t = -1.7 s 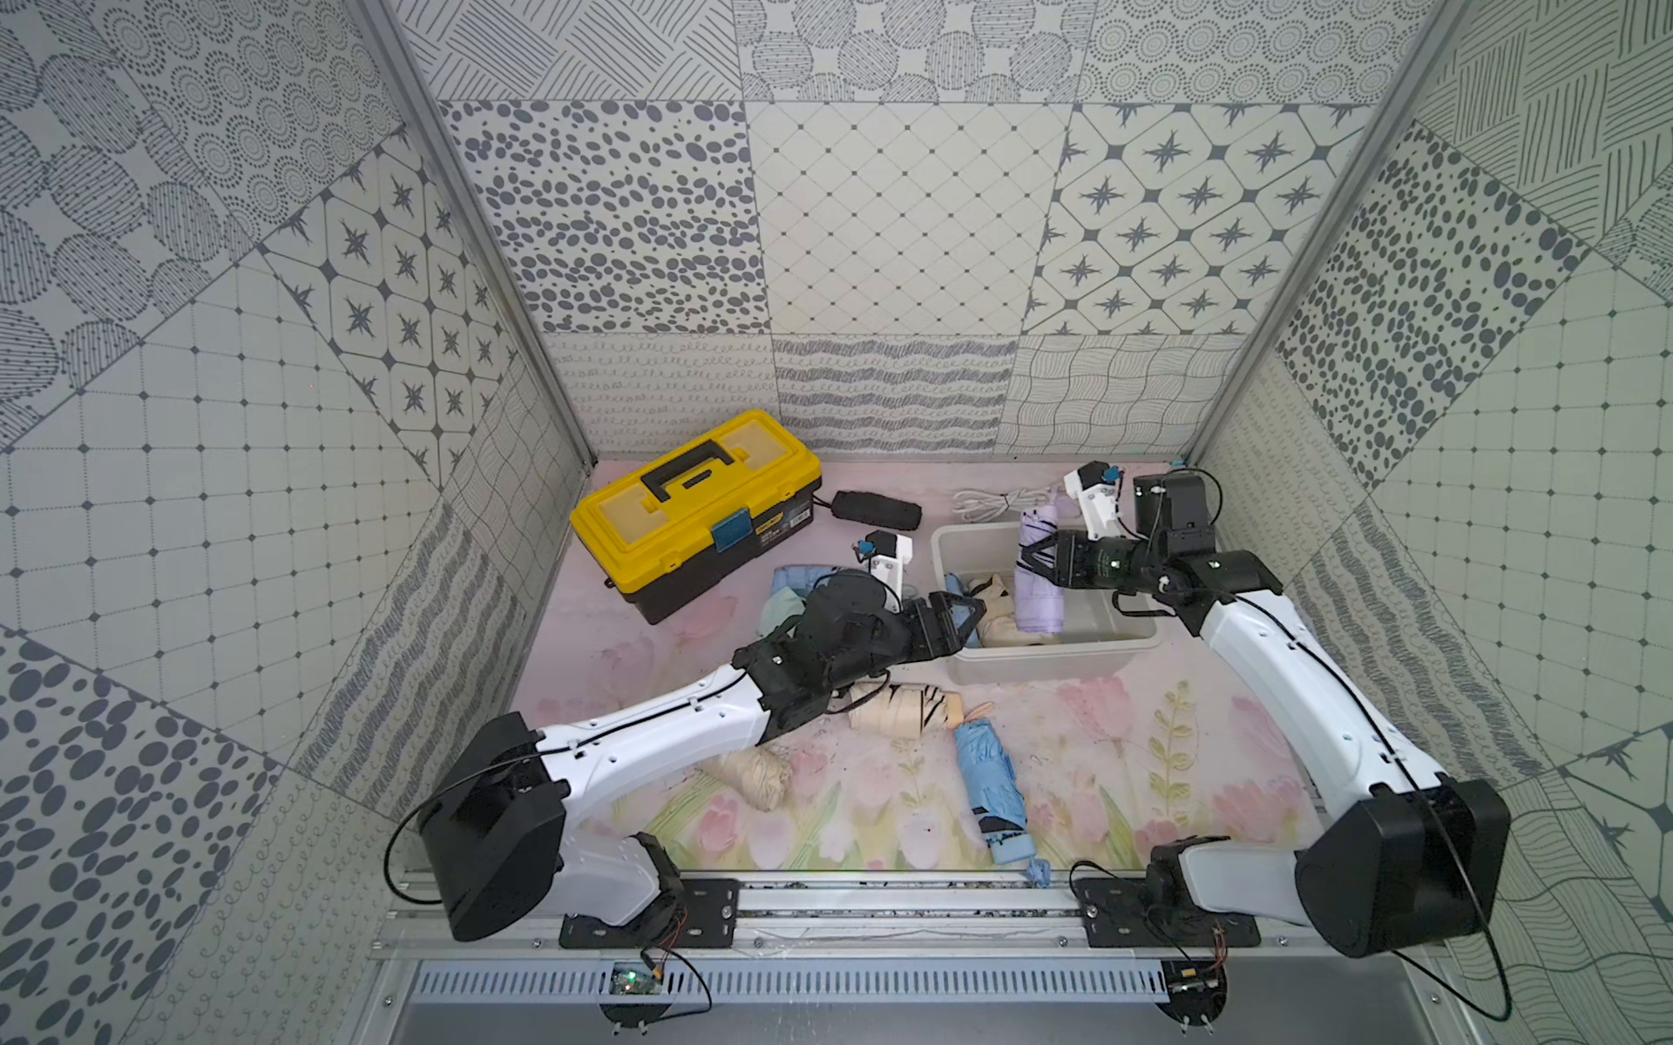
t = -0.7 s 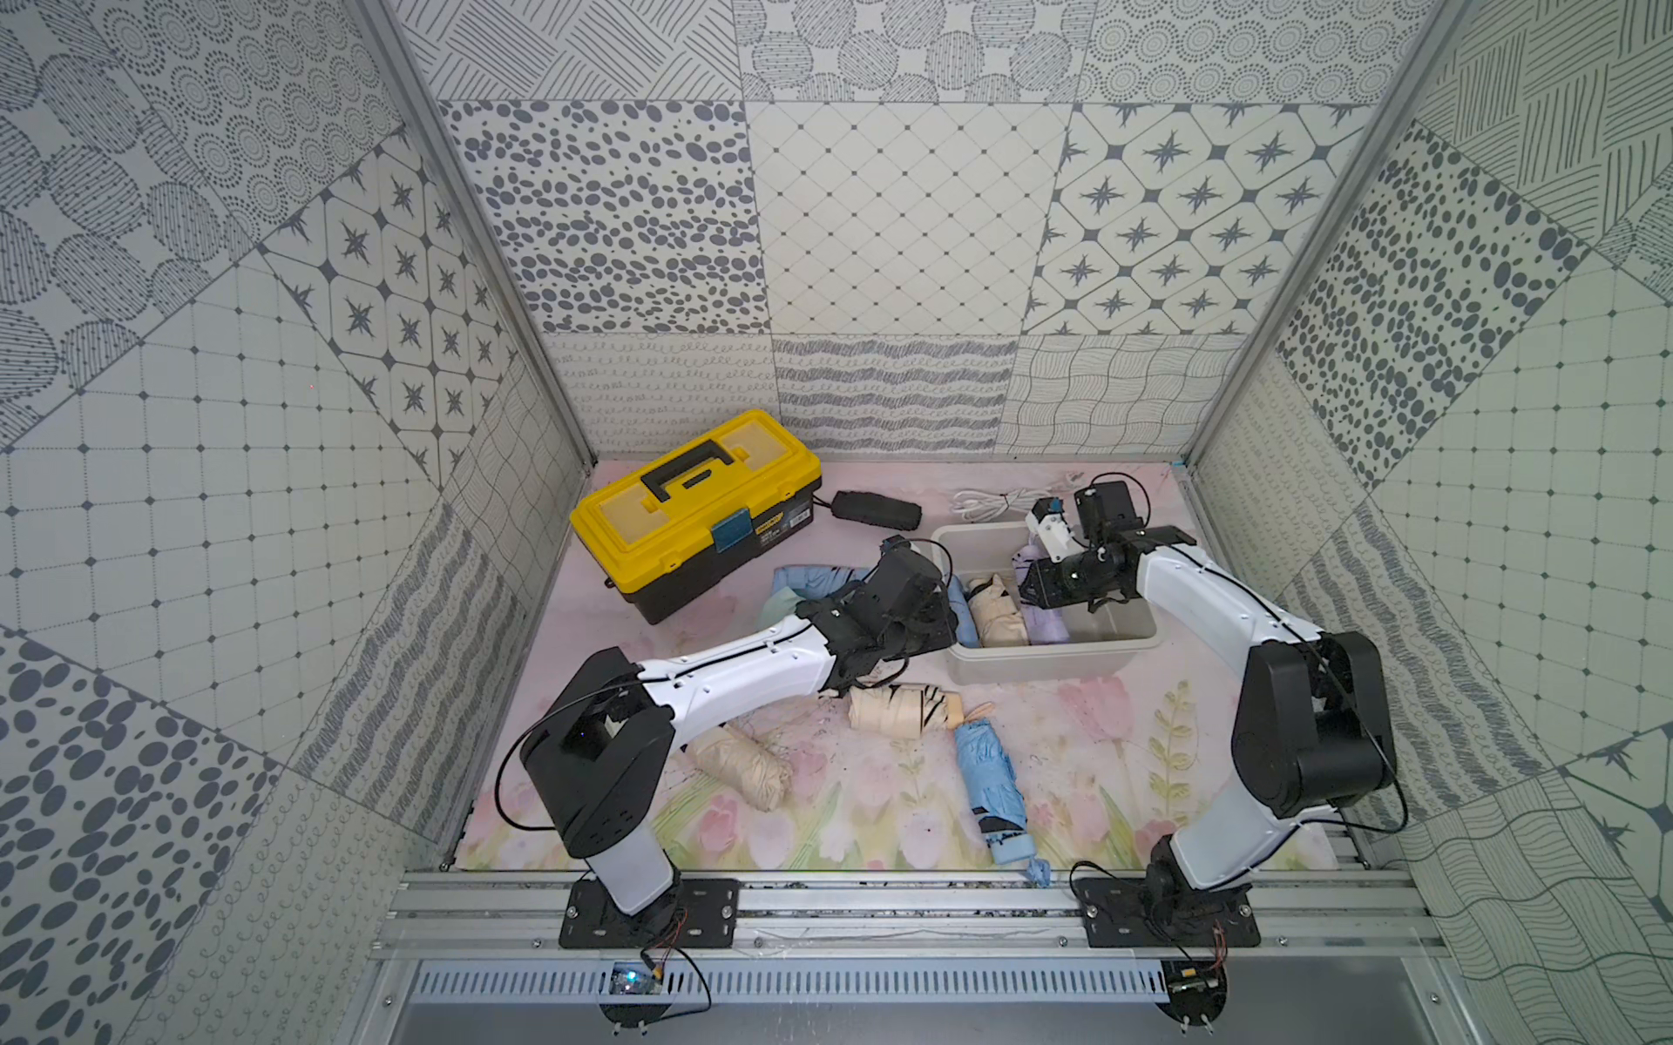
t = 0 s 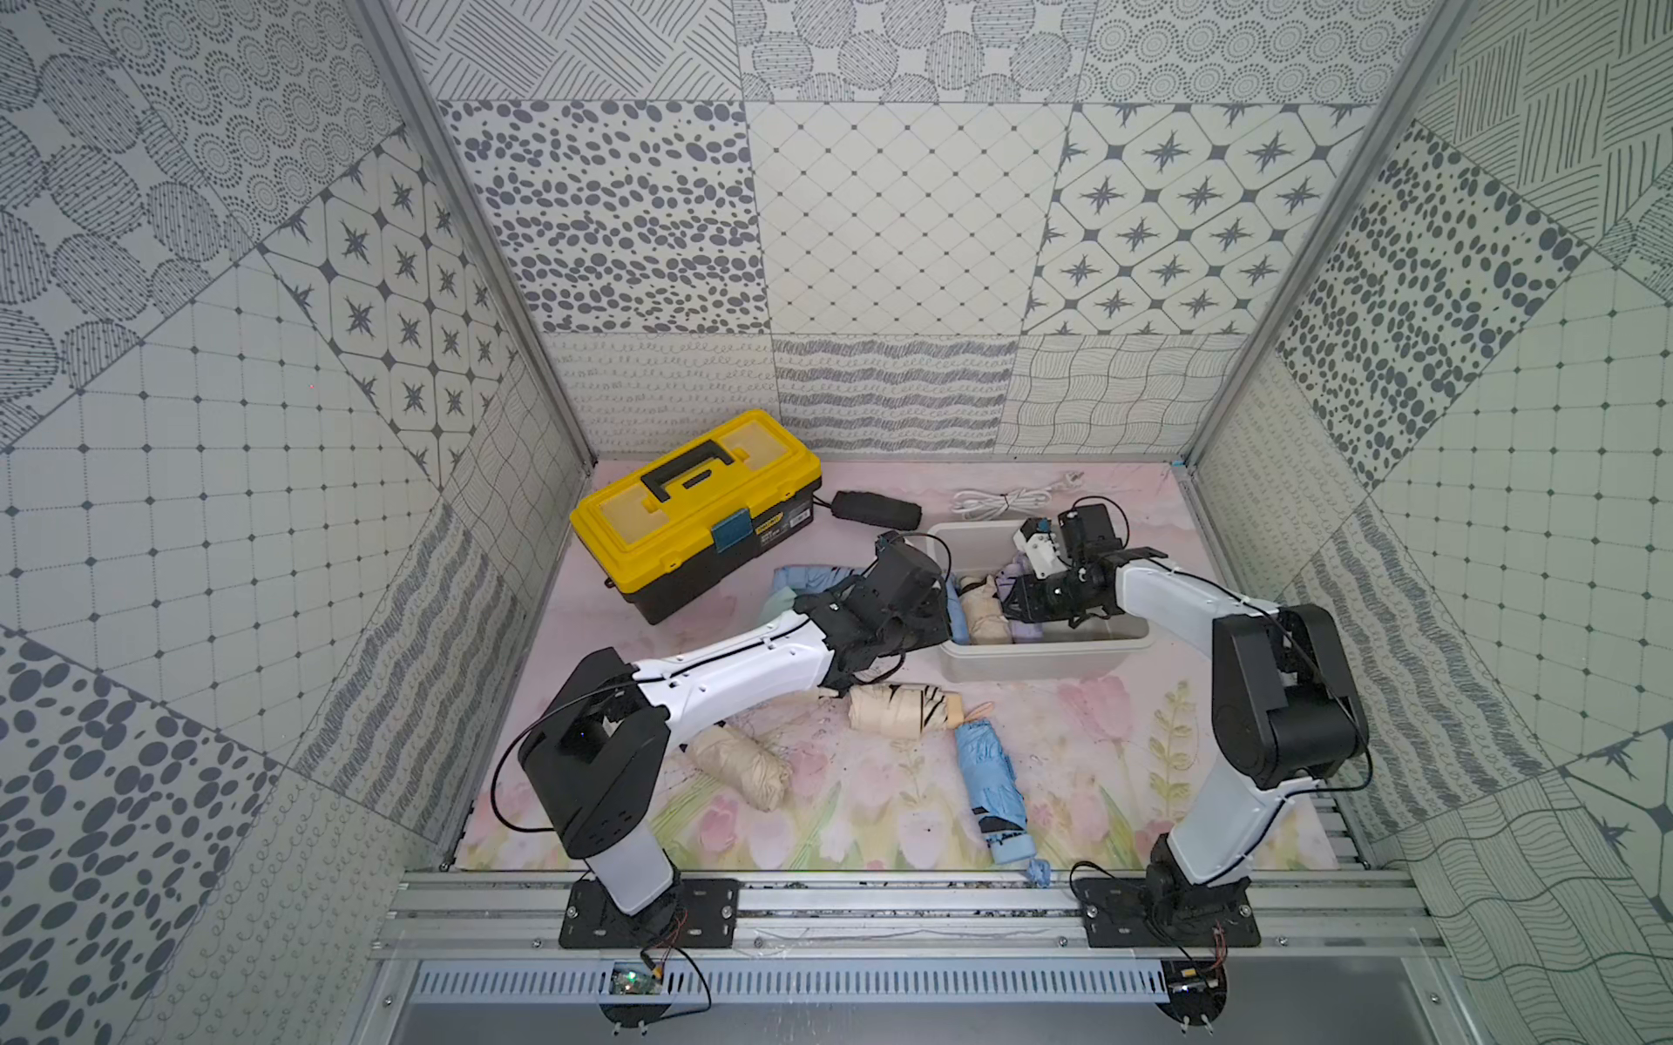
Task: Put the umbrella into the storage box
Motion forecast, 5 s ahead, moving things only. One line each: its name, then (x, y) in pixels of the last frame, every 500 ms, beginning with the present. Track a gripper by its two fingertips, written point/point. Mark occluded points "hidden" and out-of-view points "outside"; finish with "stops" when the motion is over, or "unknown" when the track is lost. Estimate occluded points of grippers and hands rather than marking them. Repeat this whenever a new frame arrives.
beige folded umbrella: (737, 763) (737, 763) (737, 763) (737, 763) (738, 762) (743, 757) (751, 749) (774, 707) (846, 681) (887, 660) (908, 643)
left gripper: (949, 611)/(936, 624) (934, 611)/(920, 632) (906, 622)/(888, 648) (814, 682)/(788, 712) (735, 735)/(706, 771) (738, 737)/(710, 768) (744, 719)/(722, 748) (776, 672)/(757, 701) (858, 643)/(841, 665) (904, 624)/(891, 641) (919, 611)/(908, 628)
right gripper: (1004, 593)/(1006, 617) (1004, 576)/(1017, 606) (1000, 574)/(1023, 610) (968, 637)/(1002, 676) (933, 691)/(978, 733) (933, 696)/(977, 740) (928, 697)/(969, 741) (904, 683)/(946, 722) (885, 675)/(929, 712) (880, 670)/(918, 702) (890, 661)/(916, 684)

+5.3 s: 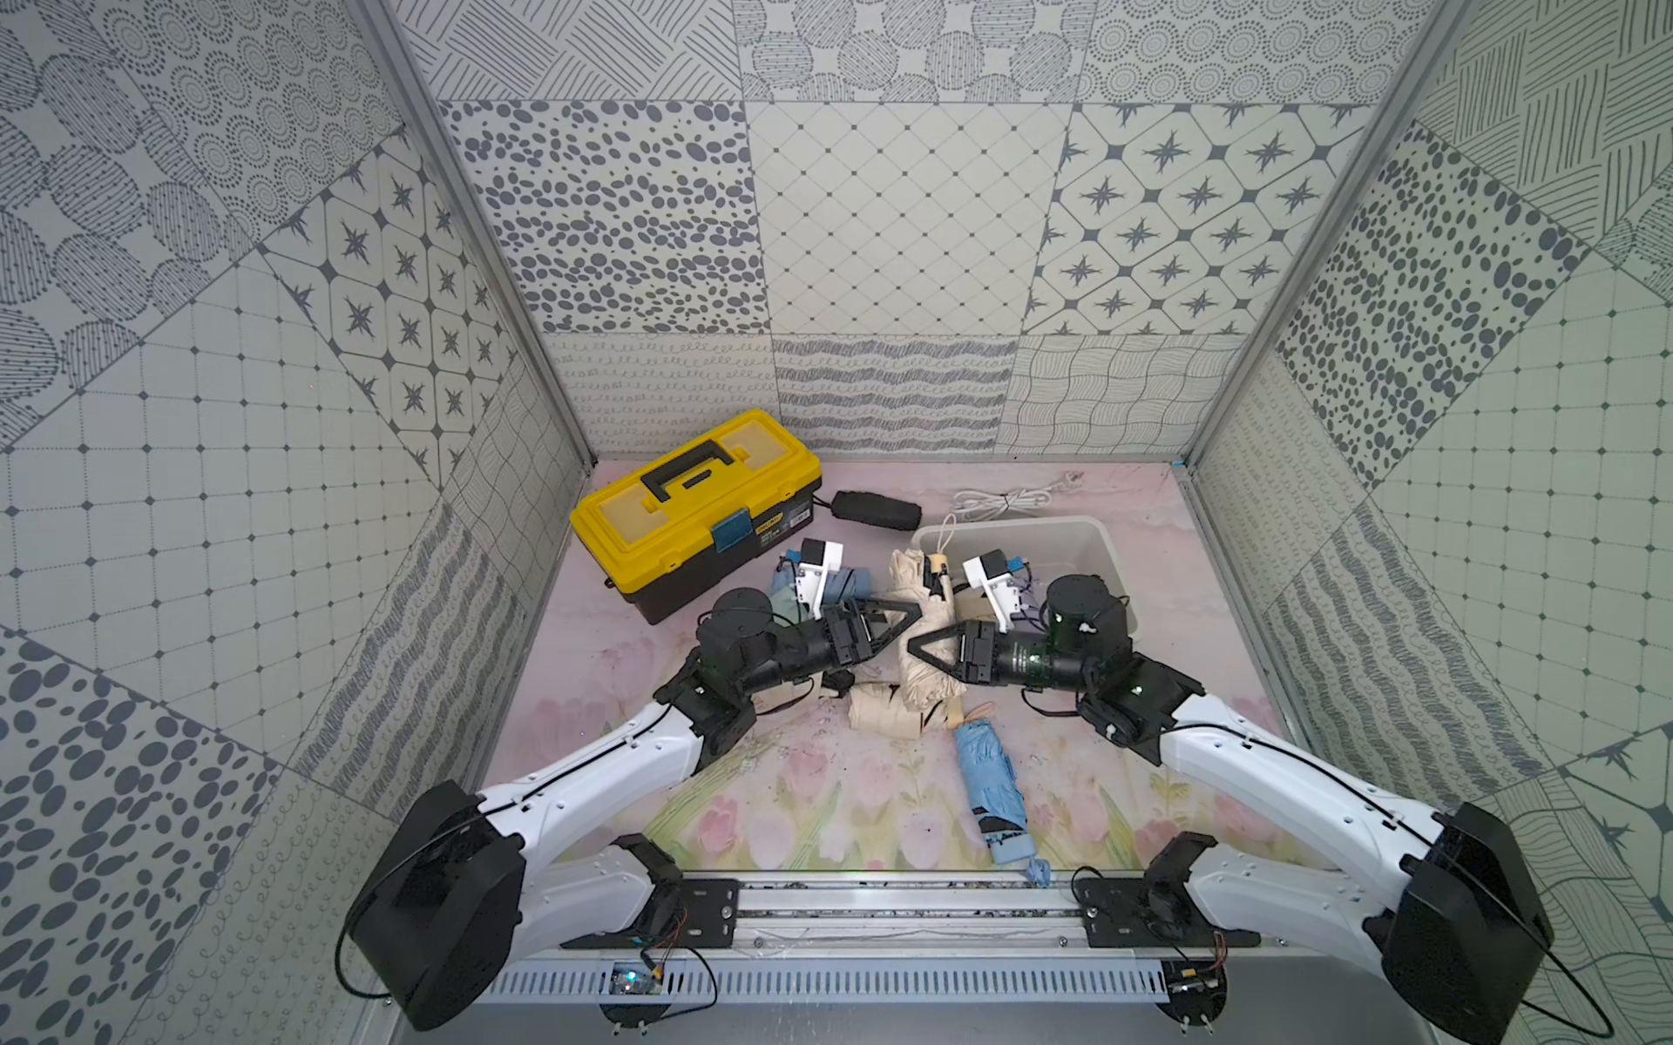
beige folded umbrella: (925, 632) (1020, 559) (1028, 573) (1048, 587) stops
left gripper: (923, 606)/(910, 624) (907, 598)/(889, 632) (930, 592)/(913, 624) (941, 596)/(924, 621) (939, 602)/(924, 619) (943, 597)/(926, 620) (940, 616)/(923, 650) (916, 663)/(903, 699) (898, 678)/(885, 714) stops
right gripper: (907, 645)/(923, 664) (999, 570)/(1014, 590) (1016, 578)/(1025, 601) (1036, 589)/(1043, 613) (1041, 592)/(1053, 618) (1036, 574)/(1049, 604) (1017, 595)/(1034, 631) (997, 704)/(1018, 743) (994, 764)/(1009, 803) (985, 771)/(999, 806) (976, 778)/(989, 809)

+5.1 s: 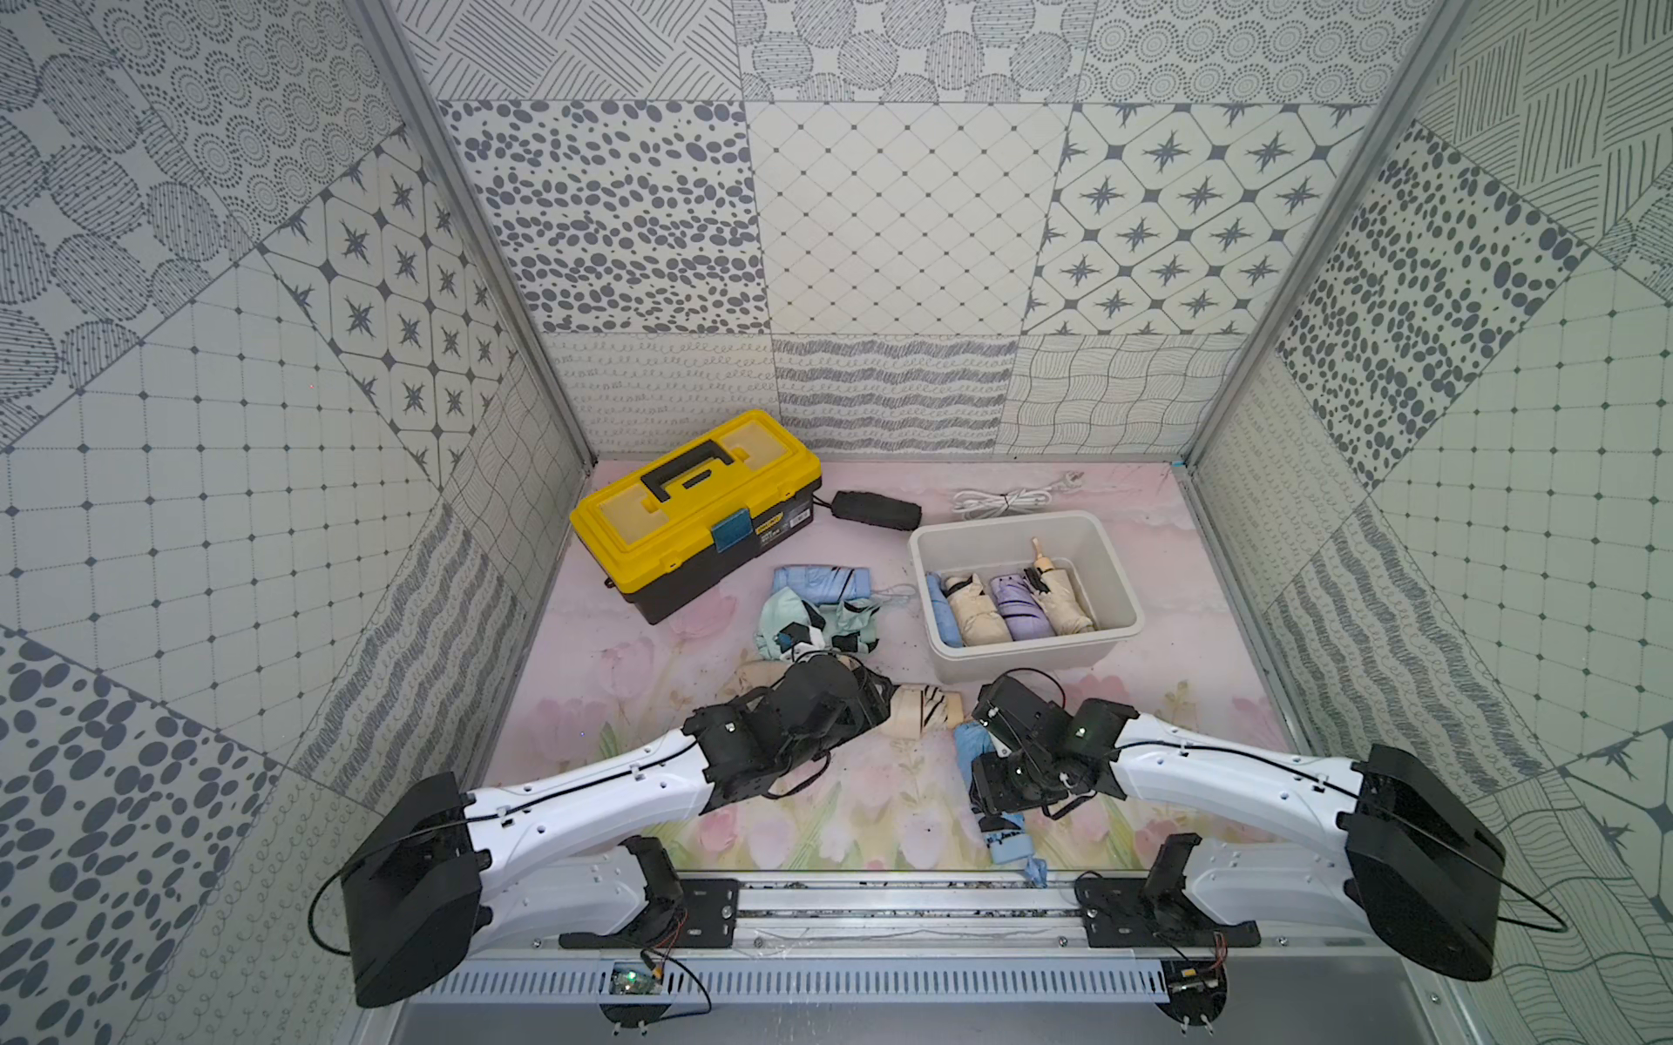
light blue folded umbrella: (993, 794) (980, 761) (967, 728) (956, 702) (949, 688) (941, 674) (923, 658) (922, 652) (938, 656) (948, 651) (941, 629)
left gripper: (894, 682)/(881, 716) (909, 675)/(891, 713) (924, 668)/(901, 710) (933, 656)/(908, 698) (932, 639)/(911, 673) (931, 621)/(914, 648) (904, 606)/(888, 631) (901, 605)/(884, 635) (925, 611)/(907, 648) (937, 597)/(914, 643) (937, 583)/(918, 647)
right gripper: (975, 779)/(988, 810) (963, 751)/(977, 779) (951, 724)/(966, 748) (946, 701)/(967, 726) (953, 684)/(987, 720) (959, 668)/(1006, 713) (970, 655)/(1022, 707) (968, 631)/(1007, 694) (957, 598)/(973, 674) (943, 603)/(959, 660) (936, 600)/(944, 648)

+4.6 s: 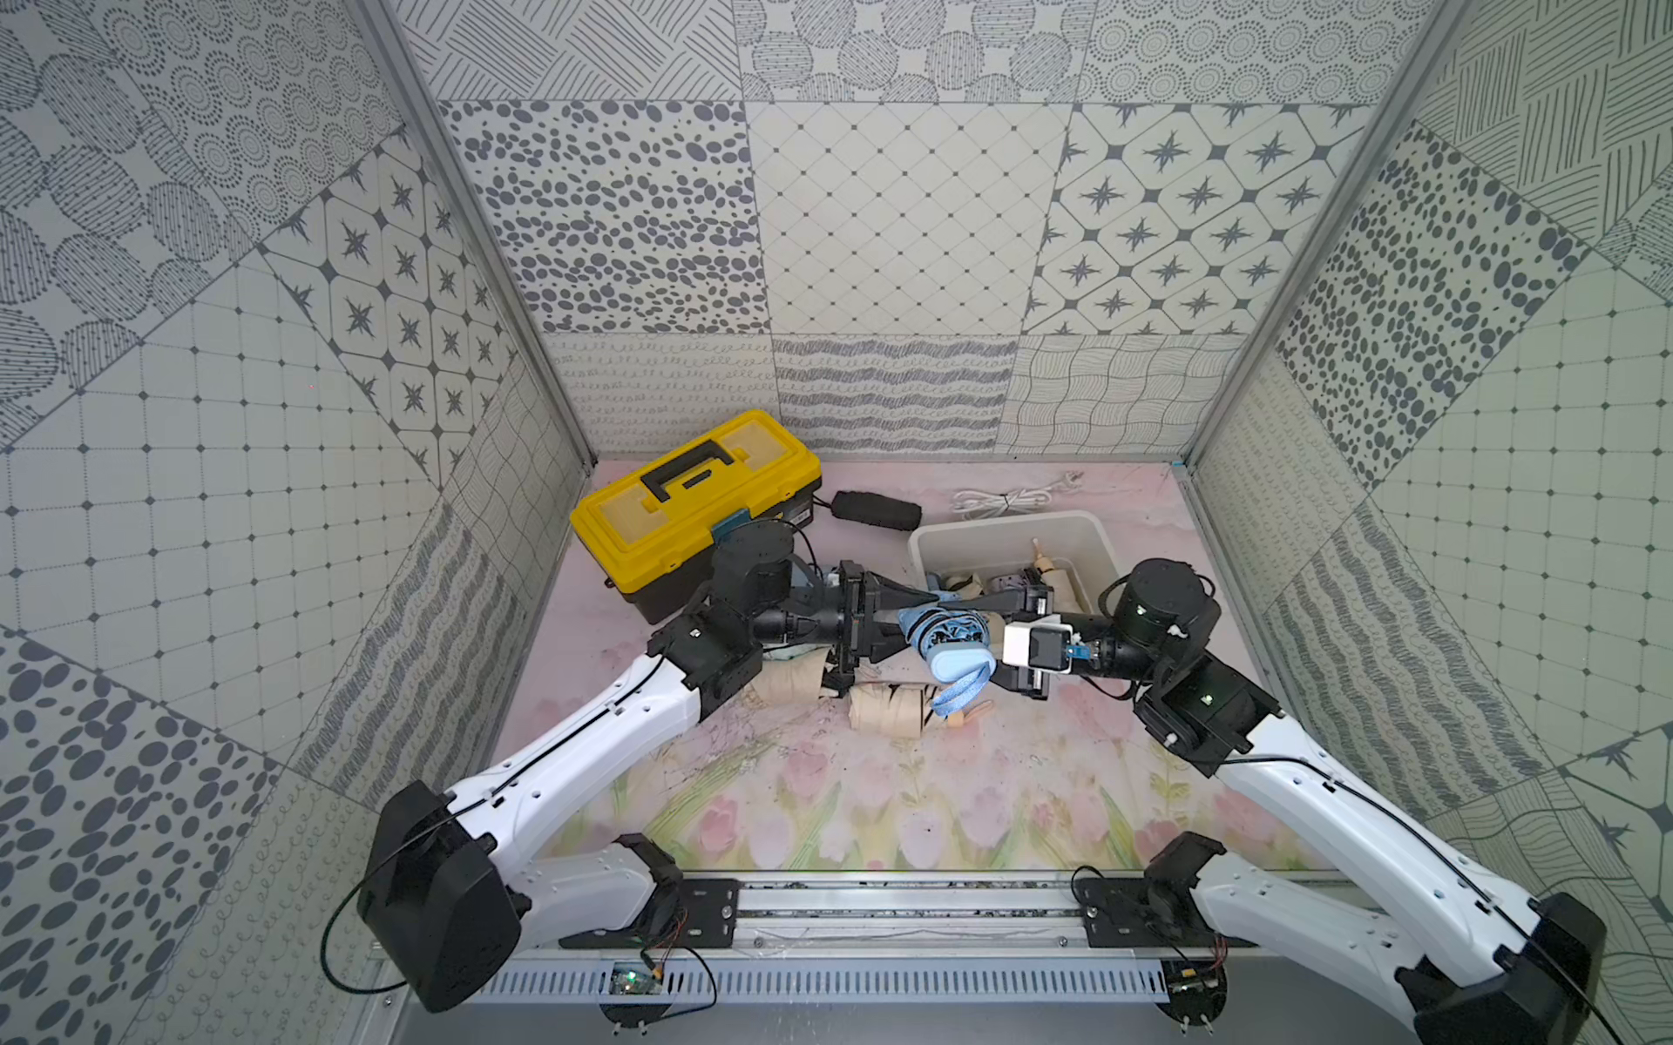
light blue folded umbrella: (949, 651) (940, 626) (949, 601) (966, 584) (983, 566) (973, 577) (965, 590) (965, 597) stops
left gripper: (938, 596)/(915, 643) (937, 581)/(918, 648) (886, 564)/(876, 627) (916, 571)/(901, 618) (946, 578)/(926, 609) (945, 586)/(929, 602) (945, 590)/(932, 603) (946, 590)/(933, 603) (946, 581)/(933, 600) (942, 569)/(929, 594) (919, 571)/(903, 597)
right gripper: (941, 603)/(957, 658) (936, 600)/(943, 646) (938, 598)/(938, 622) (955, 575)/(956, 599) (971, 552)/(973, 576) (962, 563)/(962, 585) (953, 579)/(955, 600) (950, 586)/(954, 607) (962, 594)/(967, 617) (981, 595)/(985, 620) (981, 600)/(985, 628)

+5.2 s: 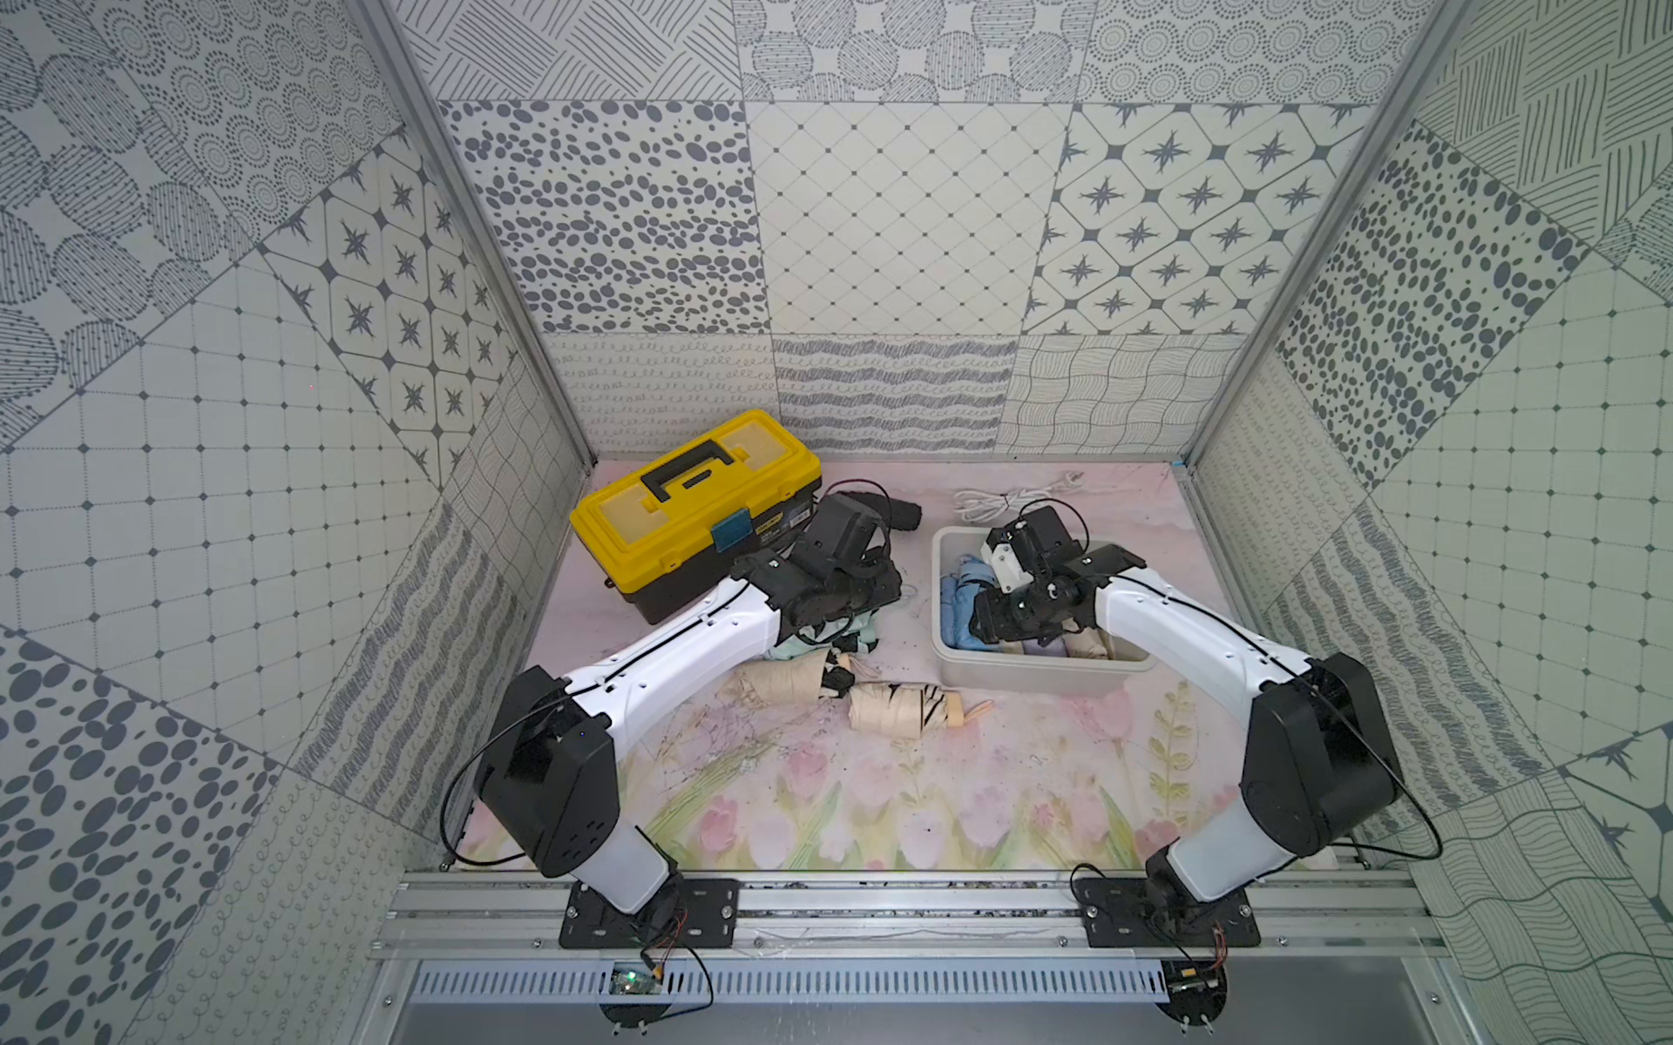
beige umbrella with black handle: (795, 677) (795, 677) (795, 677) (795, 677) (795, 677) (795, 677) (795, 679) (795, 679) (795, 679) (797, 656) (840, 648)
left gripper: (902, 577)/(884, 603) (869, 619)/(844, 645) (836, 631)/(812, 666) (822, 660)/(793, 699) (813, 681)/(783, 725) (810, 676)/(788, 728) (808, 679)/(789, 731) (803, 679)/(792, 716) (800, 677)/(792, 711) (808, 656)/(795, 700) (843, 661)/(849, 687)
right gripper: (973, 606)/(978, 635) (968, 606)/(986, 635) (979, 617)/(1013, 658) (996, 648)/(1035, 692) (997, 658)/(1039, 703) (995, 662)/(1038, 706) (993, 664)/(1038, 708) (993, 664)/(1038, 711) (993, 664)/(1038, 708) (993, 656)/(1035, 703) (919, 676)/(966, 725)

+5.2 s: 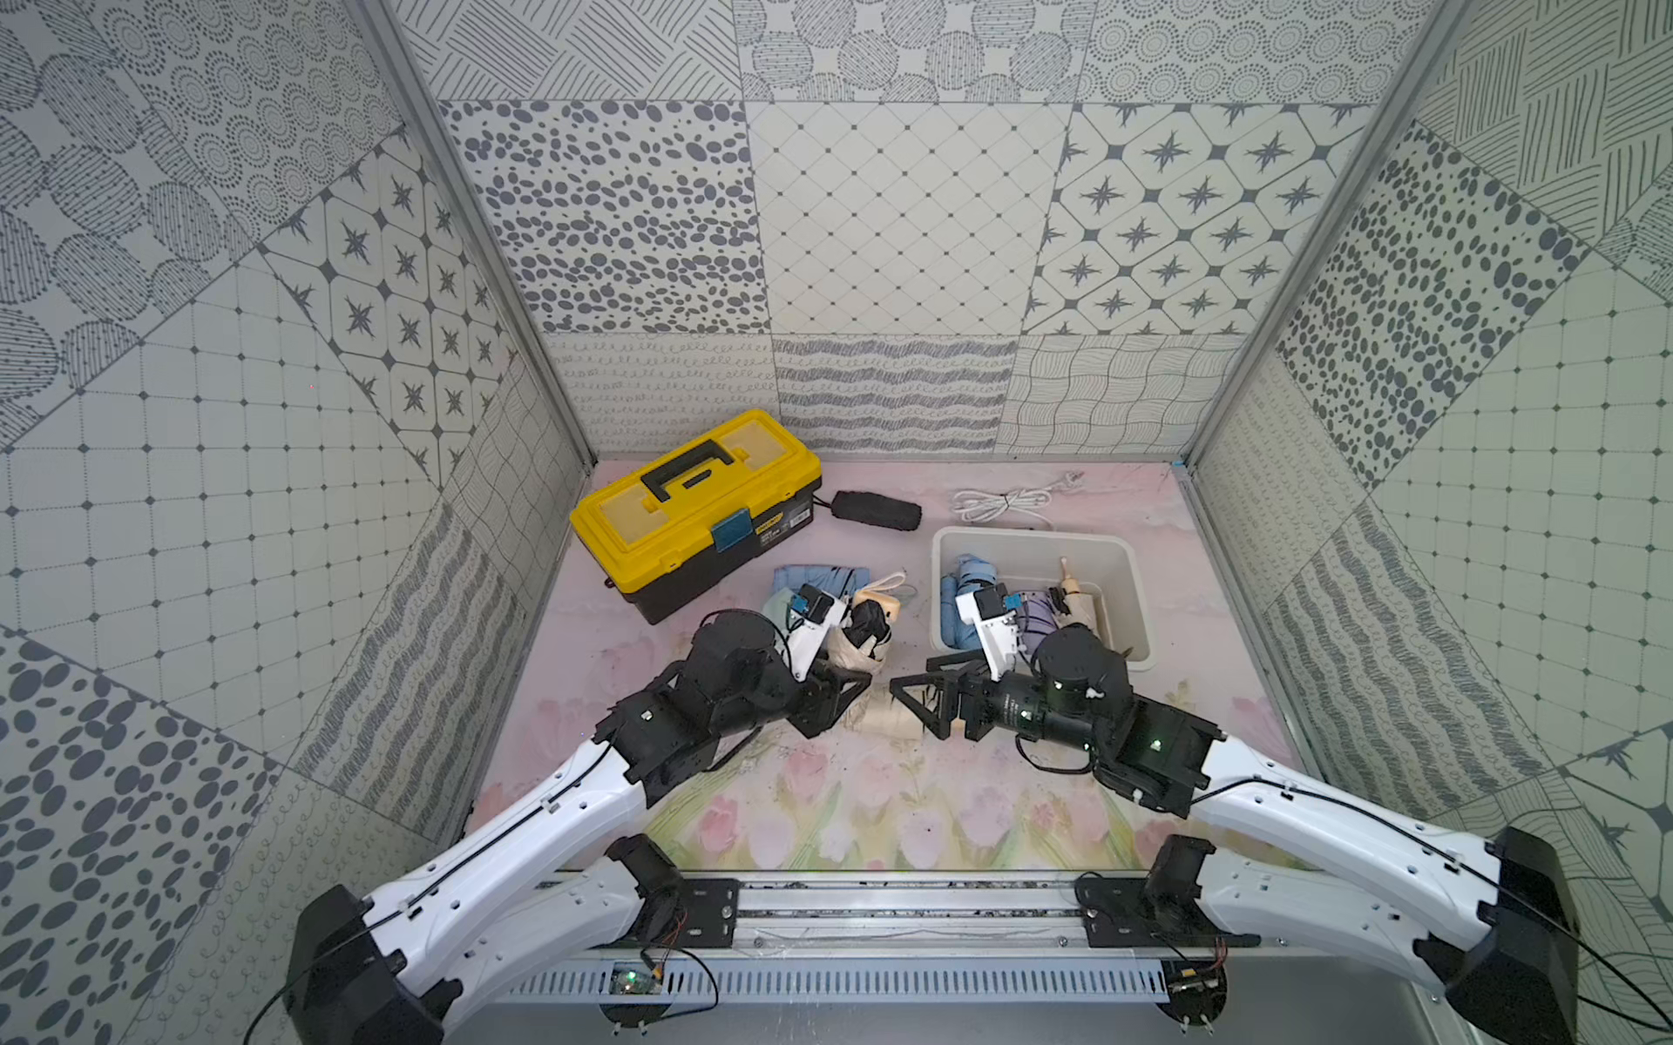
beige umbrella with black handle: (857, 645) (881, 636) (892, 632) (931, 619) (1014, 596) (1037, 591) (1037, 599) (1031, 603) stops
left gripper: (857, 664)/(870, 682) (881, 660)/(893, 681) (893, 654)/(904, 678) (910, 637)/(911, 670) (933, 601)/(912, 641) (949, 580)/(932, 612) (955, 582)/(937, 603) (958, 584)/(938, 605) (957, 584)/(937, 609) (932, 611)/(910, 642) (904, 692)/(860, 724)
right gripper: (889, 684)/(938, 734) (874, 649)/(911, 700) (879, 630)/(904, 669) (921, 606)/(942, 637) (1009, 564)/(1029, 593) (1029, 554)/(1044, 581) (1027, 561)/(1040, 586) (1016, 567)/(1033, 592) (1012, 566)/(1034, 597) (1039, 562)/(1062, 614) (1053, 606)/(1077, 656)

